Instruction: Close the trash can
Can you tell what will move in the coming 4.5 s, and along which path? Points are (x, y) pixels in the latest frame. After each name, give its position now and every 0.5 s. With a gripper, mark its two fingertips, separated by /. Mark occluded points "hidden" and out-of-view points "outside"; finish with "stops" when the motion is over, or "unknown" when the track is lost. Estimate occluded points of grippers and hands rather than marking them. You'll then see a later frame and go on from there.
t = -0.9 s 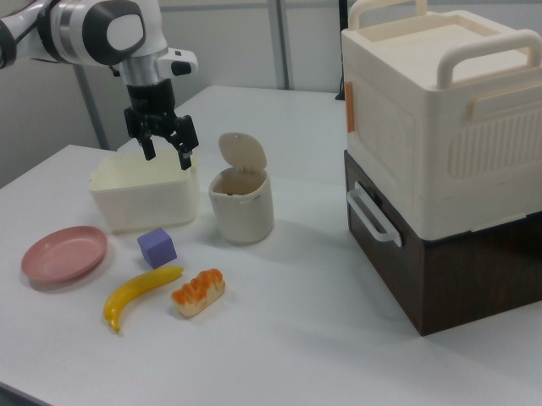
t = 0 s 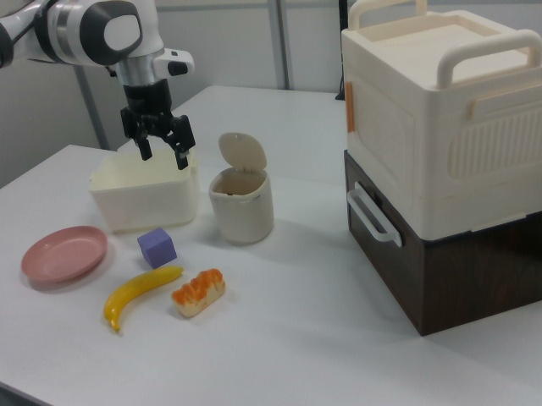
cream trash can lid: (243, 153) (243, 153) (243, 153) (243, 153) (243, 153) (242, 158) (241, 168) (239, 178) stops
gripper: (183, 167)/(150, 159) (185, 165)/(152, 157) (186, 163)/(153, 156) (185, 150)/(178, 149) (223, 111)/(223, 111) (252, 127)/(251, 127) (237, 172)/(237, 172) (235, 184)/(235, 184) (214, 158)/(206, 158) (168, 149)/(128, 144)

